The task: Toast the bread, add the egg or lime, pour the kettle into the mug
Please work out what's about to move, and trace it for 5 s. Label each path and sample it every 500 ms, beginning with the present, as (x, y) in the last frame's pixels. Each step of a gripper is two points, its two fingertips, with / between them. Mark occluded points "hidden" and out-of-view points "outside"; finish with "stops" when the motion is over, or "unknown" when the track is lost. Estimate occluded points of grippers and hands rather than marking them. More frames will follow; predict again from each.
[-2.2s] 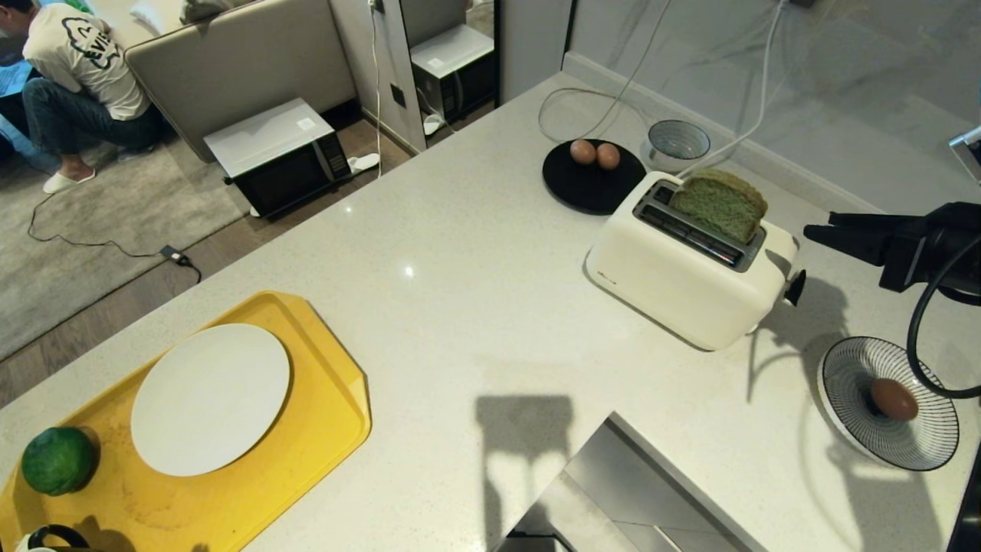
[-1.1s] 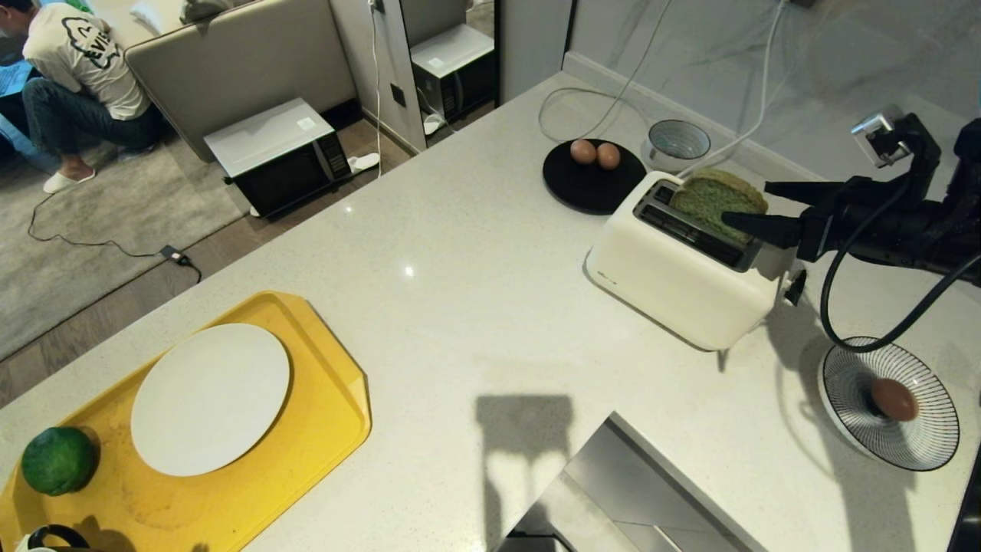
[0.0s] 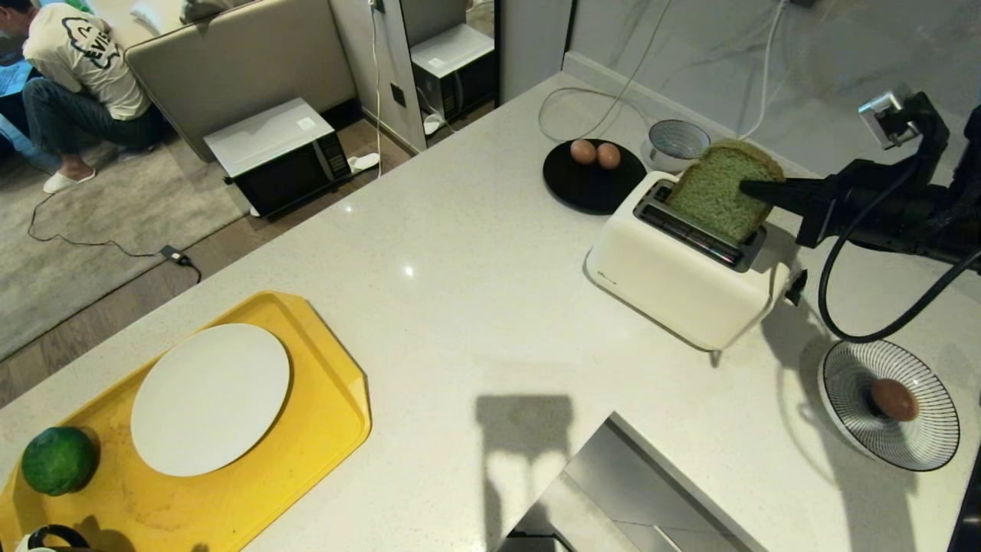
green bread slice: (723, 196) (754, 169) (776, 144) (781, 140) (787, 135) (791, 130) (788, 135) (775, 162) (723, 251) (674, 306) (653, 321)
robot's right gripper: (745, 193)/(747, 191) (782, 167)/(784, 166) (808, 142)/(810, 140) (824, 131)/(826, 129) (825, 127)/(828, 125) (825, 127)/(827, 125) (823, 126)/(826, 124) (807, 150)/(809, 148) (750, 244)/(752, 242) (692, 302)/(693, 300) (672, 315)/(673, 313)

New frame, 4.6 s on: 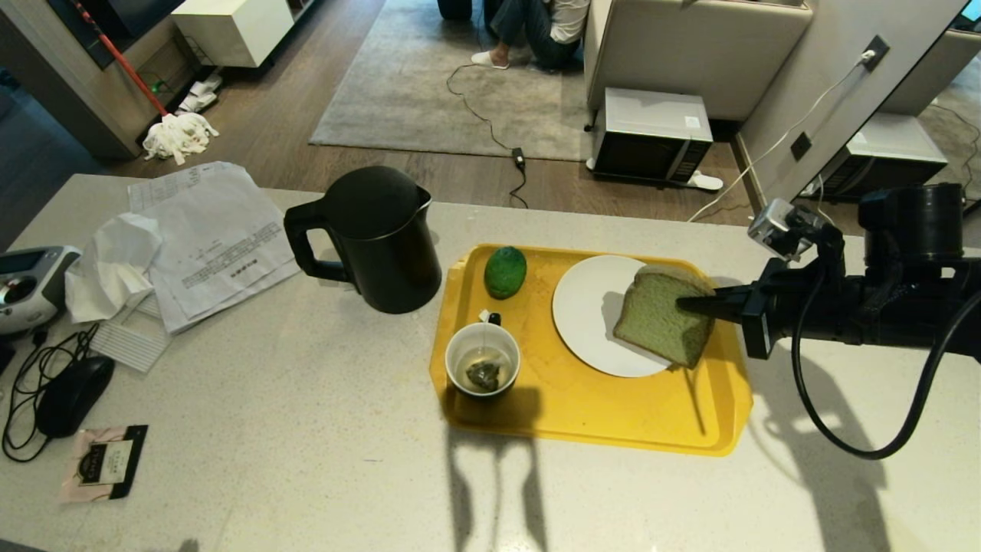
green bread slice: (665, 316) (651, 321) (644, 305) (642, 301) (640, 291) (640, 288) (641, 290) (645, 293) (656, 311) (659, 321) (633, 322)
robot's right gripper: (687, 308)/(688, 306) (668, 315)/(669, 313) (660, 299)/(661, 297) (655, 298)/(656, 296) (656, 289)/(658, 287) (658, 282)/(659, 280) (658, 286)/(659, 284) (663, 293)/(665, 291) (676, 309)/(678, 307) (683, 320)/(684, 318) (654, 336)/(655, 334)

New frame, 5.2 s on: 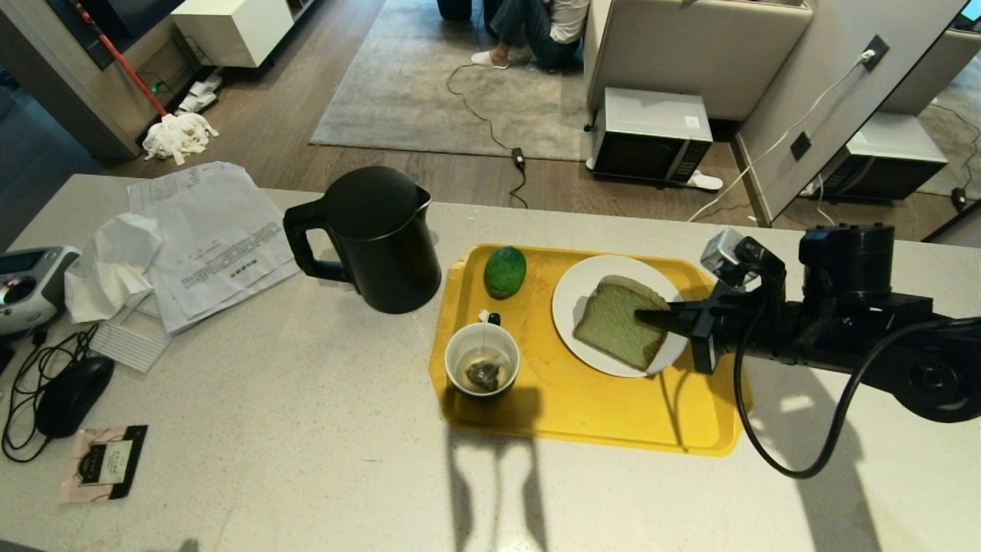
robot's right gripper: (643, 322)/(645, 320) (638, 321)/(640, 319) (643, 308)/(644, 306) (648, 307)/(650, 303) (640, 321)/(661, 290) (641, 307)/(672, 266) (666, 274)/(696, 242) (758, 233)/(758, 233) (932, 301)/(933, 301) outside outside

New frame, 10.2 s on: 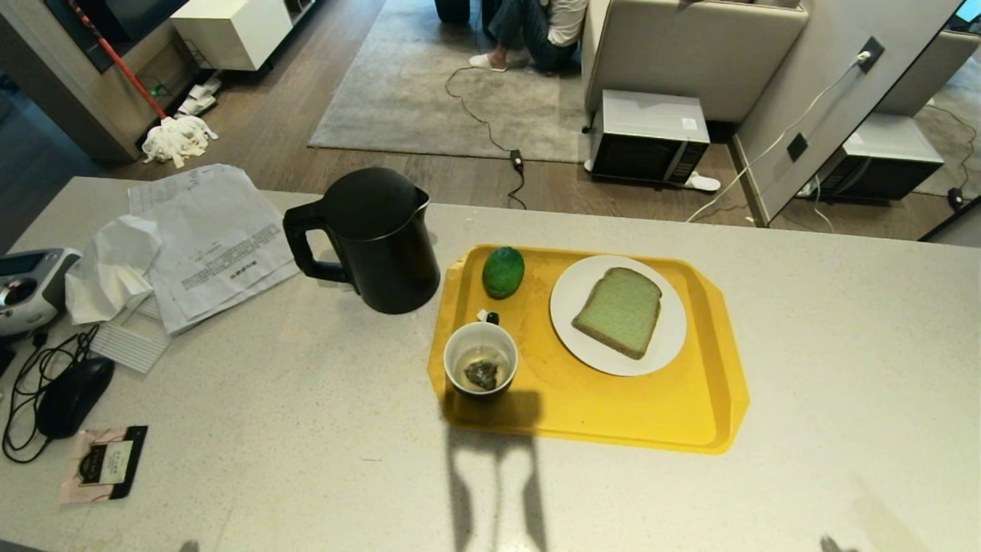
green bread slice: (619, 311) (500, 321) (380, 330) (248, 374) (158, 432) stops
robot's right gripper: outside outside outside outside outside outside outside outside (964, 446)/(965, 445) (979, 473)/outside outside

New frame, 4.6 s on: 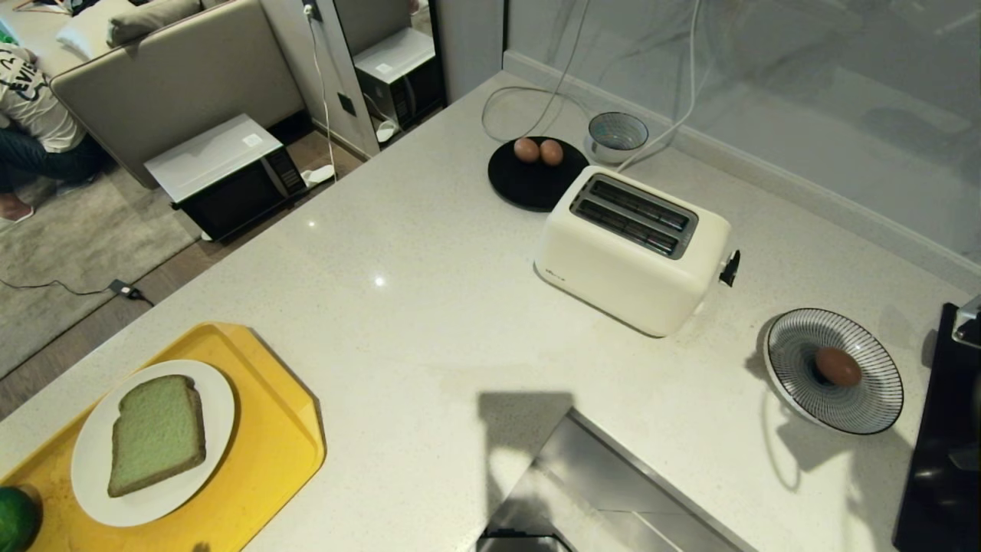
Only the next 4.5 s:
robot's right gripper: (979, 474)/outside outside outside outside outside (935, 545)/outside (887, 478)/(952, 450) (866, 437)/(931, 412) (835, 420)/(894, 393) (818, 398)/(875, 374)

